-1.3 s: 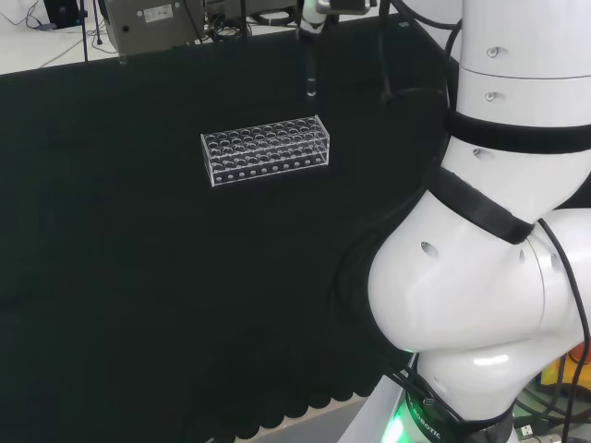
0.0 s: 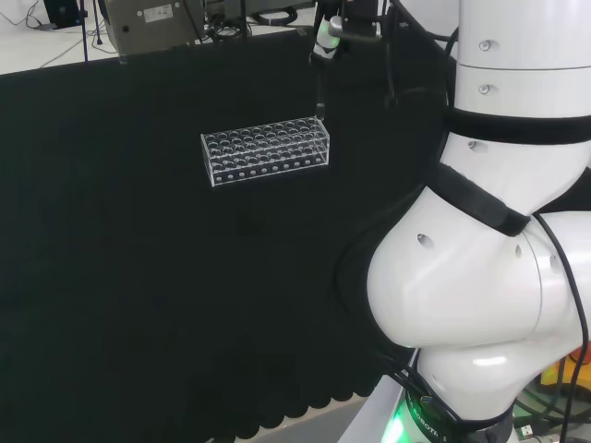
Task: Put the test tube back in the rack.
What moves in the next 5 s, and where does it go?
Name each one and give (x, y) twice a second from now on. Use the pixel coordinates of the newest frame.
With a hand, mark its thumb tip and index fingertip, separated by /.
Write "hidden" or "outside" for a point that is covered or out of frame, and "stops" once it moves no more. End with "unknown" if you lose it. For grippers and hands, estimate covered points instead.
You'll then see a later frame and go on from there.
clear test tube: (320, 90) (318, 94) (315, 99) (316, 102) (317, 106) (317, 107) (317, 103) (318, 97) (317, 100) (317, 105) (319, 106)
robot hand: (318, 65)/(324, 61) (315, 70)/(322, 66) (313, 75)/(319, 71) (314, 78)/(320, 74) (314, 83)/(320, 79) (313, 84)/(320, 80) (313, 80)/(320, 77) (314, 74)/(321, 71) (314, 77)/(320, 73) (313, 82)/(320, 78) (316, 83)/(322, 79)

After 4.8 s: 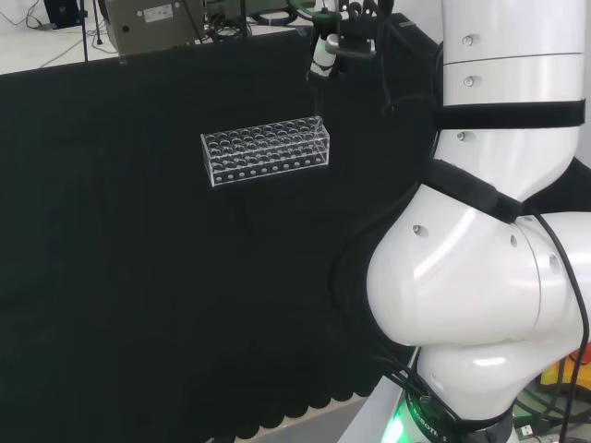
clear test tube: (319, 104) (320, 109) (318, 114) (317, 117) (318, 119) (318, 121) (319, 123) (319, 126) (318, 131) (317, 137) (315, 139)
robot hand: (315, 81)/(321, 78) (318, 86)/(324, 82) (312, 91)/(319, 87) (310, 95)/(317, 91) (312, 96)/(319, 93) (313, 98)/(321, 94) (314, 101)/(321, 97) (314, 104)/(321, 100) (313, 109)/(321, 105) (312, 115)/(320, 111) (303, 116)/(320, 108)

